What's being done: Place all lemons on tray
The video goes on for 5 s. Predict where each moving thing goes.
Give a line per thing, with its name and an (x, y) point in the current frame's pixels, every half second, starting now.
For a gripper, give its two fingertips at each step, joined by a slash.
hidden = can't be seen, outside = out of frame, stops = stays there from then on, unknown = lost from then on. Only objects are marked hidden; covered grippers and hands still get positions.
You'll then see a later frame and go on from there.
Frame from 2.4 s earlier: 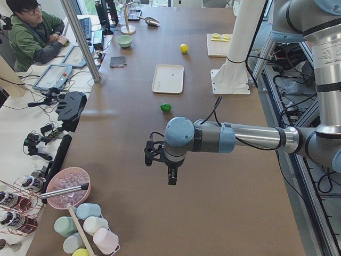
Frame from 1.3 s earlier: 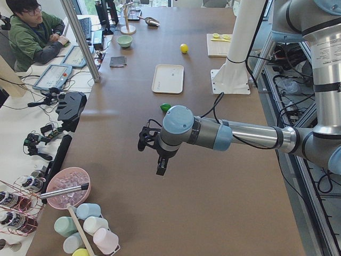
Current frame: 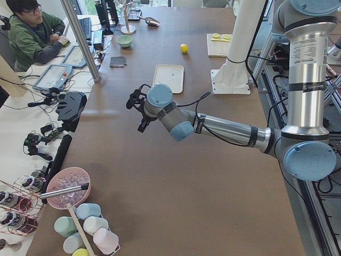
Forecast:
green lime: hidden hidden hidden (166, 108) (165, 104) (165, 94) (164, 88) stops
left gripper: (140, 132)/(142, 129) (148, 125)/(149, 122) (156, 118)/(157, 115) (163, 112)/(164, 109) (166, 109)/(167, 104) (166, 98)/(167, 93) (164, 91)/(166, 87) (162, 88)/(164, 85) (158, 86)/(160, 84) (150, 88)/(151, 86) (141, 90)/(142, 88)
right gripper: outside outside outside (166, 18)/(167, 16) (166, 18)/(167, 16) (167, 19)/(167, 16) (168, 20)/(168, 17) (169, 21)/(170, 19) (171, 25)/(172, 22) (175, 34)/(176, 31) (179, 43)/(180, 40)

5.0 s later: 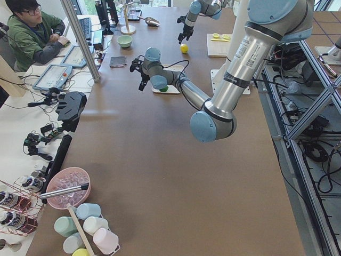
yellow lemon: (184, 49) (183, 49) (182, 49) (181, 50) (176, 57) (170, 66) (168, 69) (172, 67) stops
left gripper: (140, 91)/(142, 88) (140, 91)/(141, 88) (139, 91)/(141, 88) (139, 91)/(141, 88) (139, 91)/(141, 89) (140, 92)/(142, 89) (131, 98)/(131, 95) (114, 110)/(110, 106) (106, 134)/(101, 129) (107, 168)/(103, 163) (113, 179)/(110, 174)
right gripper: (180, 44)/(180, 41) (179, 47)/(180, 43) (178, 49)/(179, 45) (177, 52)/(178, 48) (173, 59)/(174, 55) (167, 57)/(168, 54) (163, 45)/(164, 42) (161, 26)/(162, 23) outside outside outside

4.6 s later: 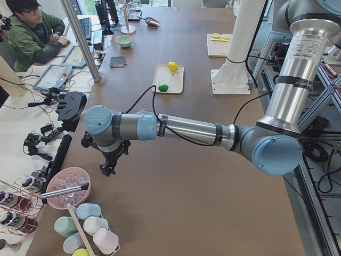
left gripper: (107, 176)/(103, 171) (115, 180)/(112, 175) (122, 184)/(121, 179) (129, 187)/(130, 182) (134, 182)/(136, 178) (136, 181)/(138, 176) stops

